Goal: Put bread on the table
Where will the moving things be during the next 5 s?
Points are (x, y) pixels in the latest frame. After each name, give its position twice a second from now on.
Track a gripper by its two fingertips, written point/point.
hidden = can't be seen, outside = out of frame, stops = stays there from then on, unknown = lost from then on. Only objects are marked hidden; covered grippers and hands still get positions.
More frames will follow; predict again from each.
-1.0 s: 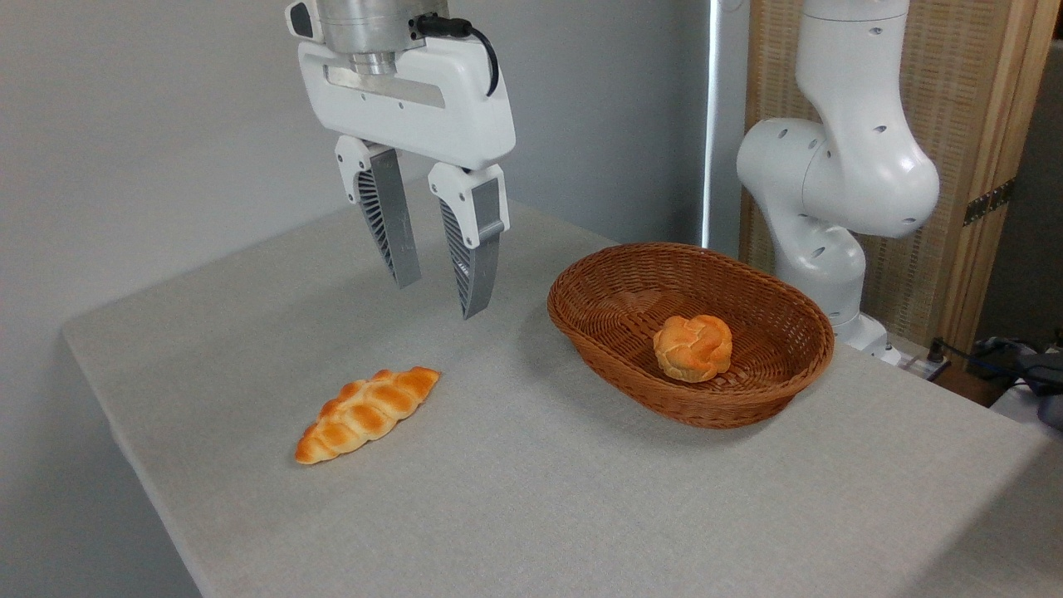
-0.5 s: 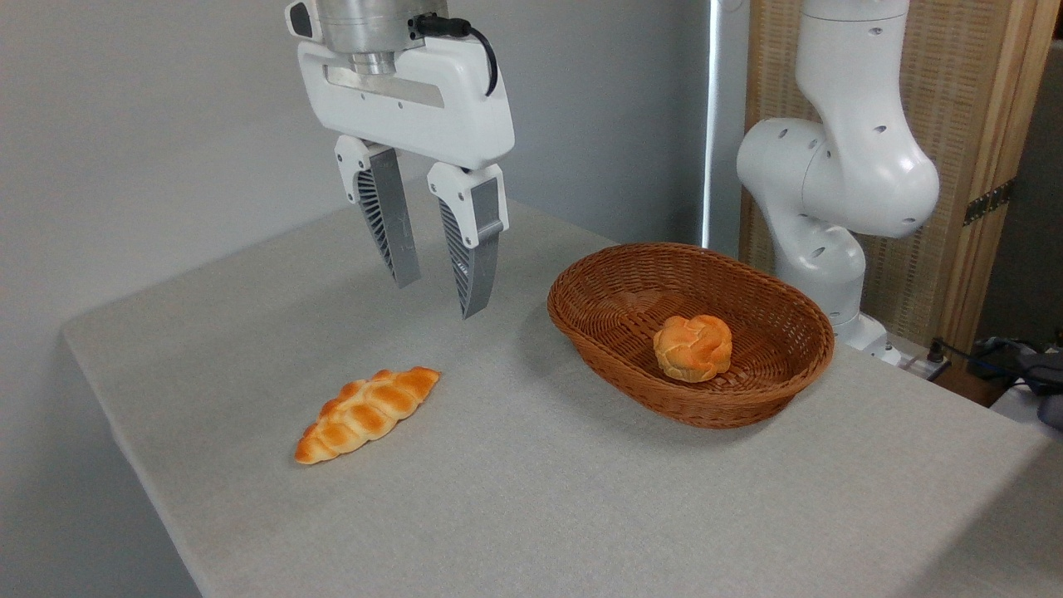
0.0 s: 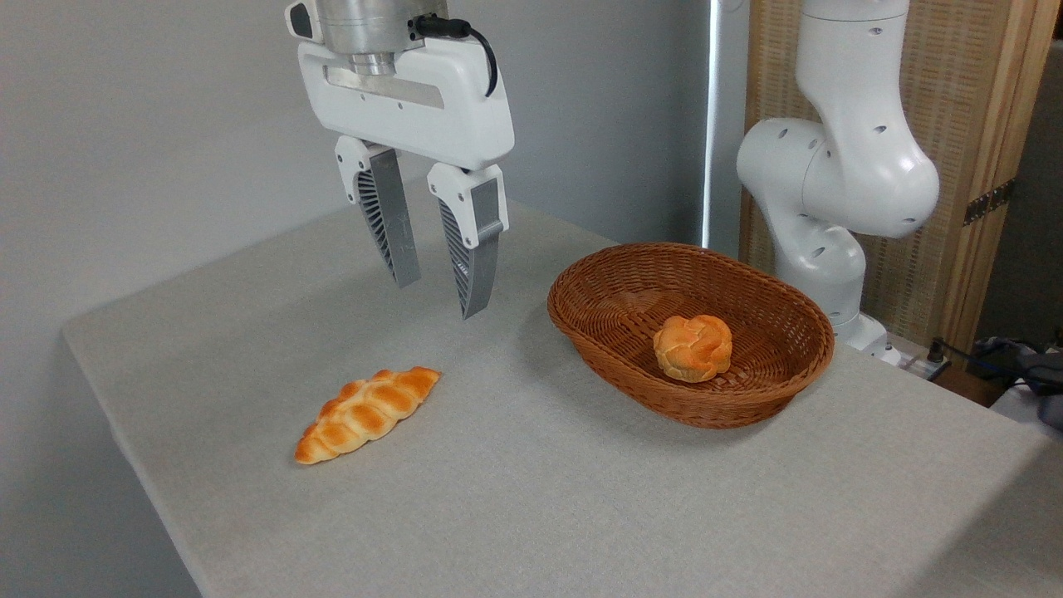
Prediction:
robot gripper: (409, 284)/(475, 314) (409, 284)/(475, 316) (434, 280)/(501, 310) (470, 275)/(535, 304) (543, 267)/(600, 301) (594, 278)/(646, 314) (626, 295)/(678, 330) (658, 312)/(710, 346) (670, 322)/(721, 355) (668, 328)/(717, 361) (673, 334)/(721, 368)

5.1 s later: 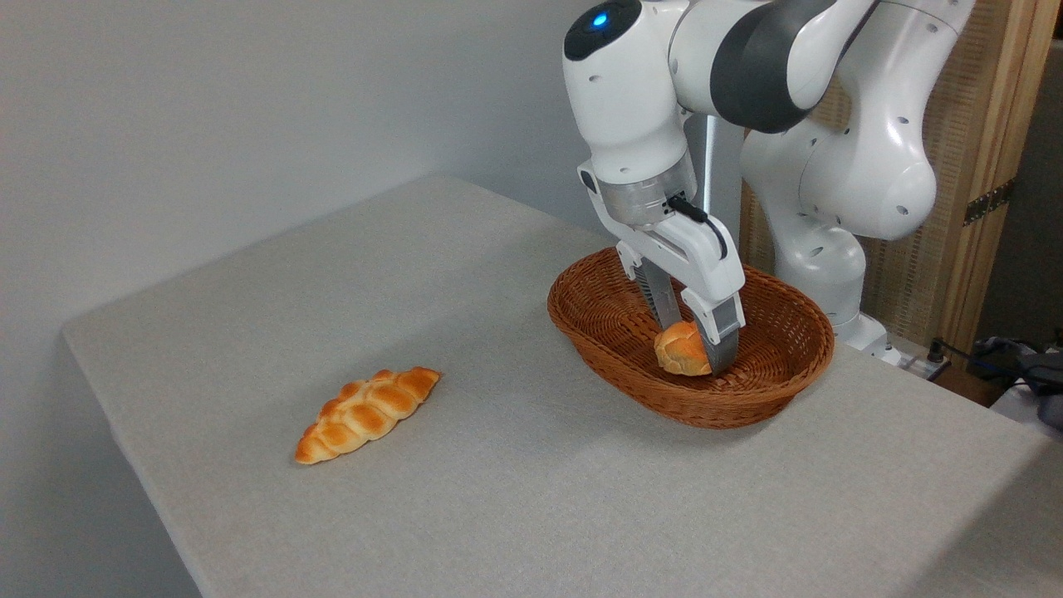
round bread roll: (693, 347) (693, 349) (696, 352) (694, 348) (668, 324) (610, 301) (526, 356) (491, 448) (467, 492) stops
robot gripper: (674, 336)/(723, 369) (678, 342)/(716, 370) (683, 347)/(709, 365) (682, 343)/(701, 356) (655, 317)/(674, 331) (599, 293)/(619, 306) (514, 347)/(535, 362) (480, 424)/(504, 442) (461, 399)/(492, 430) (440, 360)/(488, 393) (419, 321)/(483, 357)

